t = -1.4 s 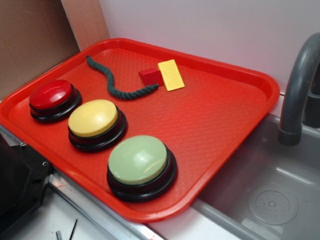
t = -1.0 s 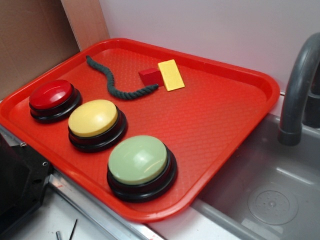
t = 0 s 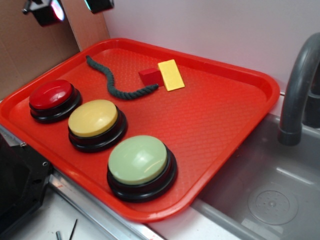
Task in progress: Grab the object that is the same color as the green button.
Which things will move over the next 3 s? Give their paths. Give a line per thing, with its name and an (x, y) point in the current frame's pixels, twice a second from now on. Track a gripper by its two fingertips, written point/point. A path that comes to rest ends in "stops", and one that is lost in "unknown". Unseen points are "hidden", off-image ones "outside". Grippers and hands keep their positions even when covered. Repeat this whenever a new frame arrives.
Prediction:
dark green rope: (112, 87) (112, 87) (112, 87) (113, 87) (113, 88) (115, 64) (111, 31)
robot's right gripper: (60, 23)/(101, 11) (93, 62)/(128, 51) (96, 79)/(128, 69) (100, 81)/(123, 75) (109, 80)/(120, 77) (118, 52)/(128, 50) (129, 13)/(139, 13)

